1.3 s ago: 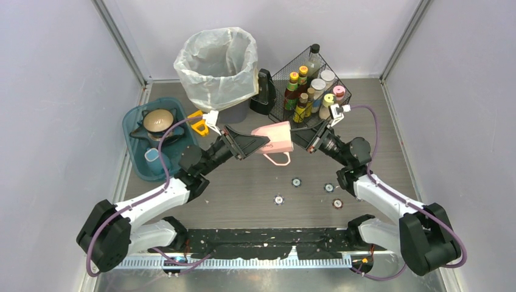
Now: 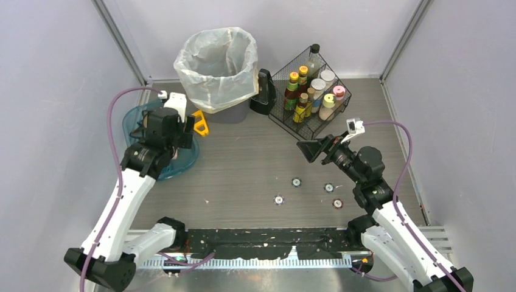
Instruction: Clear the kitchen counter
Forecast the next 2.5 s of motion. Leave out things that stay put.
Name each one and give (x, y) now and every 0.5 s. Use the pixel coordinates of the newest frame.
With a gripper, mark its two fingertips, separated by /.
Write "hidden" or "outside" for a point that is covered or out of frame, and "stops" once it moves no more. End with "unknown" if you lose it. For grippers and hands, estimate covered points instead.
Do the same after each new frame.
robot's left gripper: (160, 130)/(184, 133) (171, 132)/(190, 141) (174, 140)/(191, 149) (174, 145)/(191, 154) (168, 130)/(191, 140) (140, 129)/(172, 131)
robot's right gripper: (299, 142)/(314, 139) (301, 146)/(317, 142) (302, 147)/(319, 142) (304, 148)/(322, 142) (322, 145)/(343, 141) (361, 142)/(388, 145)

